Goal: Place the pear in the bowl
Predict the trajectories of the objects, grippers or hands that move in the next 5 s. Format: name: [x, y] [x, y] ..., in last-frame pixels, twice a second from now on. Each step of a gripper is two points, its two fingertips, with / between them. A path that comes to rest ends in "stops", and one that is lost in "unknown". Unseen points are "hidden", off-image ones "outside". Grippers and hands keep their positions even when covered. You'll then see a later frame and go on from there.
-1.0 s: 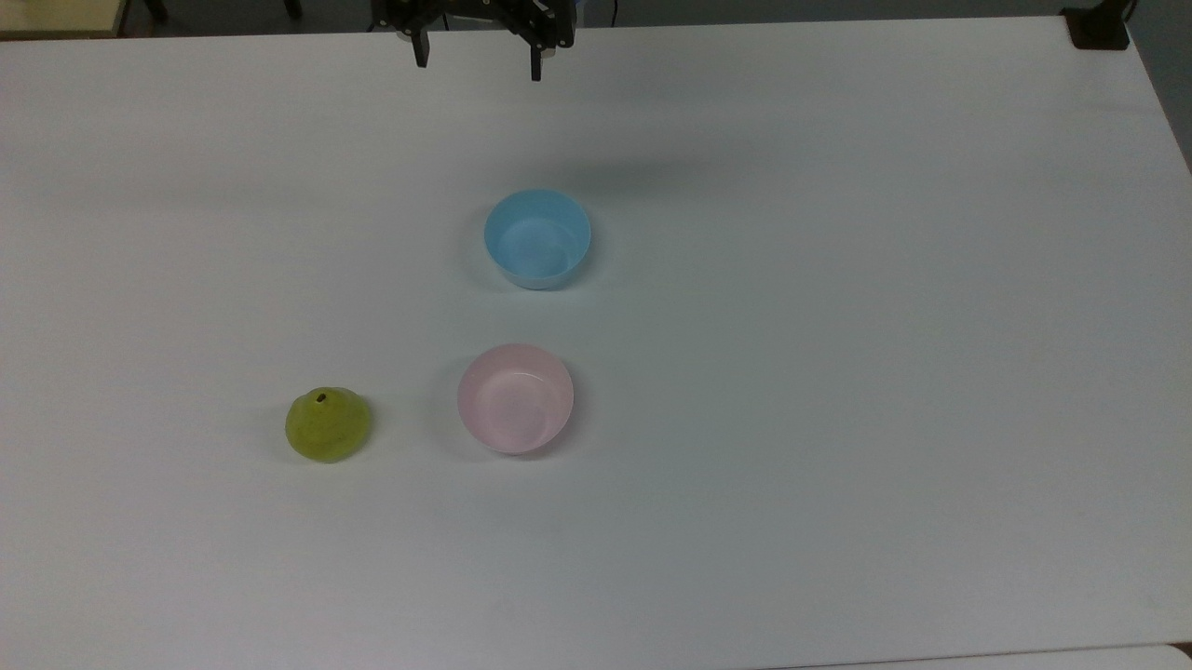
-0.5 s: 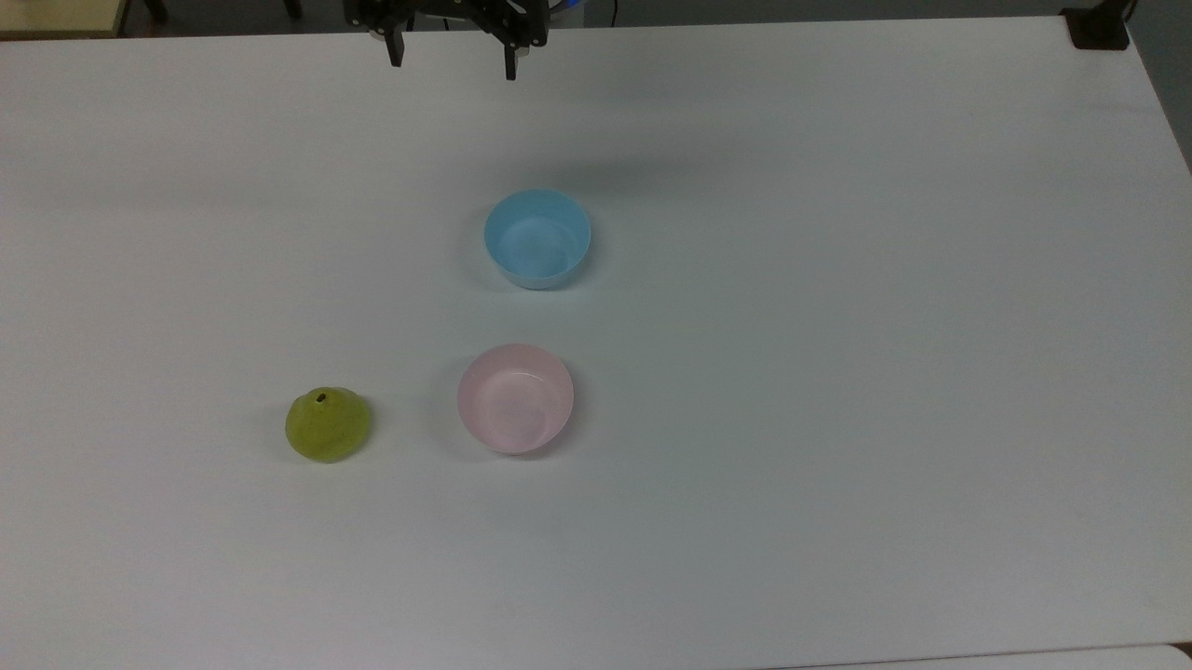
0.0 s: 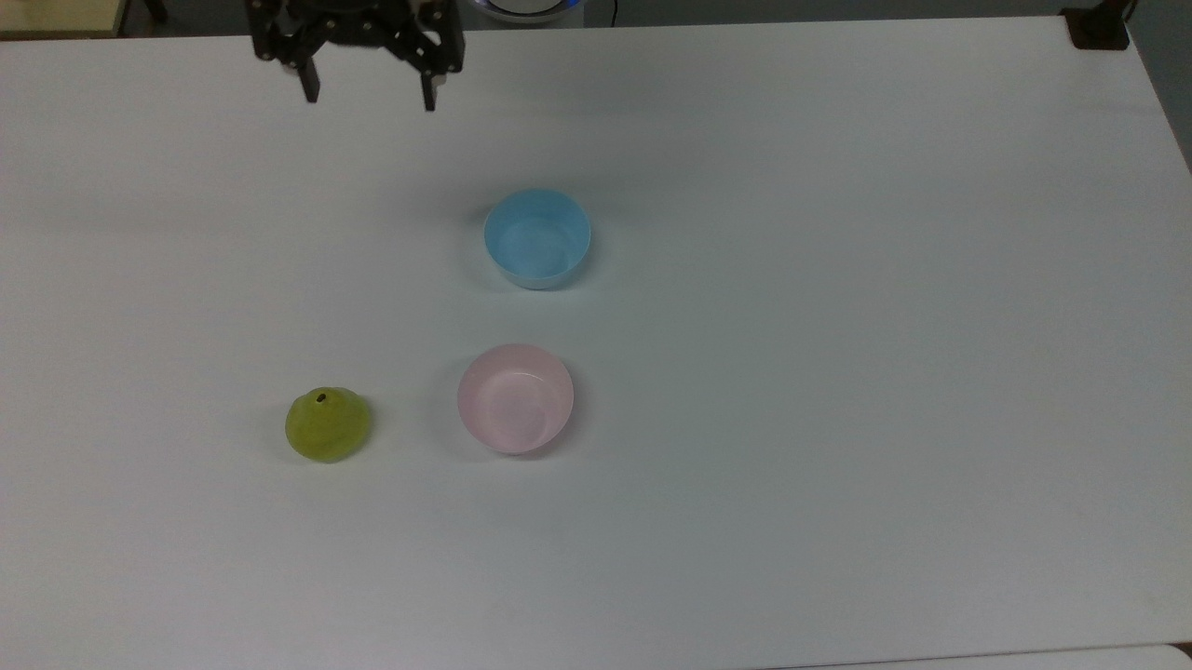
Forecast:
green pear: [328, 424] [328, 424] [328, 424] [326, 425] [316, 427] [309, 421] [308, 397] [384, 378] [479, 370] [499, 384] [511, 392]
gripper: [321, 95]/[426, 103] [263, 228]/[362, 240] [249, 328]/[343, 340] [262, 384]/[350, 394] [269, 406]/[354, 416] [273, 417]/[344, 425] [257, 400]/[331, 409] [331, 355]/[407, 361] [445, 359]/[517, 367] [467, 374]/[536, 381] [474, 384]/[546, 392]

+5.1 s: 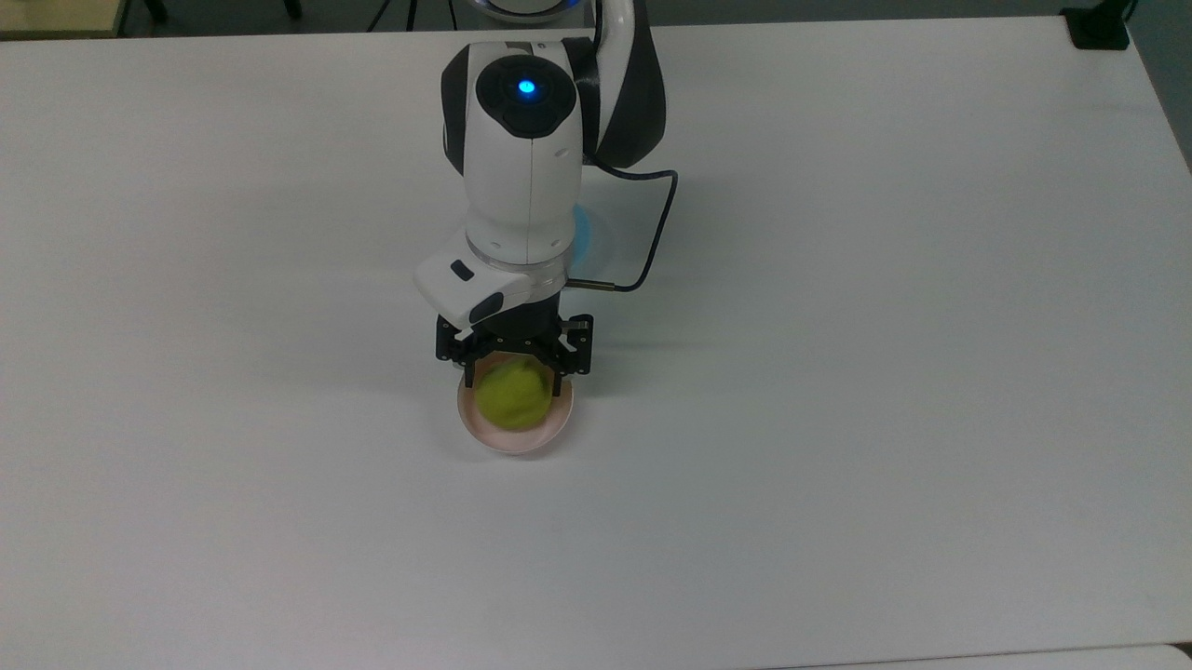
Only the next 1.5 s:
gripper: [474, 383]/[551, 392] [463, 358]/[555, 369] [440, 221]/[538, 238] [437, 85]/[539, 100]

